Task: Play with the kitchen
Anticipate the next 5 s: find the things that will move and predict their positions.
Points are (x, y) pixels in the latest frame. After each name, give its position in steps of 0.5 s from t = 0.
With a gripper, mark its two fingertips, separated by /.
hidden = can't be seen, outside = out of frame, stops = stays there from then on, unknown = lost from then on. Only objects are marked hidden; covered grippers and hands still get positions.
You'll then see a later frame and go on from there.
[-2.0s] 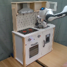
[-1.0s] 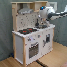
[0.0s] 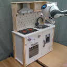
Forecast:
white robot gripper: (47, 21)/(52, 24) (49, 19)/(54, 22) (51, 17)/(56, 20) (53, 14)/(58, 18) (54, 11)/(59, 15) (55, 8)/(59, 12) (55, 6)/(60, 10) (54, 9)/(59, 12) (51, 14)/(57, 17) (50, 19)/(56, 21) (48, 24)/(55, 25)

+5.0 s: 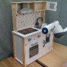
white robot gripper: (48, 24)/(55, 25) (48, 30)/(55, 30) (48, 35)/(55, 35) (48, 40)/(55, 39) (48, 43)/(55, 42) (49, 46)/(56, 45) (50, 48)/(57, 47) (50, 49)/(57, 48) (50, 51)/(58, 49) (51, 52)/(58, 50) (51, 52)/(58, 50)

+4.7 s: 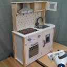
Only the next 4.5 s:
white robot gripper: (51, 52)/(58, 50) (51, 52)/(58, 50) (51, 53)/(58, 50) (51, 52)/(58, 50) (51, 52)/(57, 50) (51, 51)/(57, 49) (51, 50)/(57, 48) (51, 49)/(57, 47) (51, 48)/(57, 46) (52, 47)/(57, 45)

